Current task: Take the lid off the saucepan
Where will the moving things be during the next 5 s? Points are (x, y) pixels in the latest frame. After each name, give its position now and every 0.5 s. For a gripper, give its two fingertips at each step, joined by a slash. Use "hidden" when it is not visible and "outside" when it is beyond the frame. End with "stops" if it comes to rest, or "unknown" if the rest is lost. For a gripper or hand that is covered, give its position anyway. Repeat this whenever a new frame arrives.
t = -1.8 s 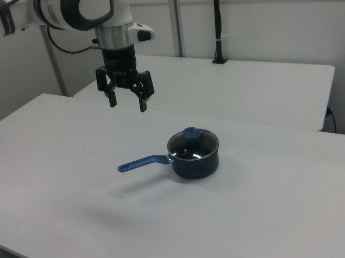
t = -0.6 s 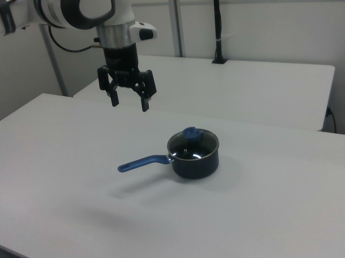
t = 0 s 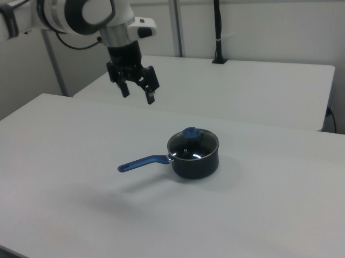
gripper: (151, 102)/(128, 96) (183, 113)/(162, 106) (201, 124)/(181, 117) (207, 134)/(186, 127) (207, 137)/(187, 130) (205, 136)/(185, 129) (204, 136)/(184, 130) (203, 143)/(183, 136) (202, 142)/(185, 136) stops

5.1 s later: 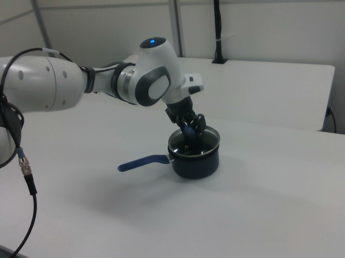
glass lid with blue knob: (194, 141) (176, 131) (159, 122) (142, 120) (124, 132) (107, 143) (101, 154) (97, 165) (92, 175) (91, 182) (91, 189)
gripper: (201, 138)/(187, 133) (197, 124)/(183, 119) (173, 117)/(159, 113) (144, 113)/(130, 111) (122, 124)/(108, 122) (113, 138)/(99, 137) (107, 151)/(92, 150) (107, 161)/(92, 161) (100, 169)/(84, 169) (99, 181)/(82, 180) (97, 184)/(81, 183)

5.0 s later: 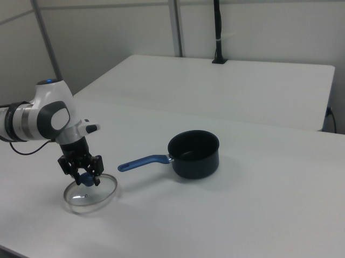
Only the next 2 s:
gripper: (97, 184)/(81, 183) (98, 188)/(81, 188) (104, 186)/(81, 186) (105, 165)/(82, 164) (104, 129)/(81, 127)

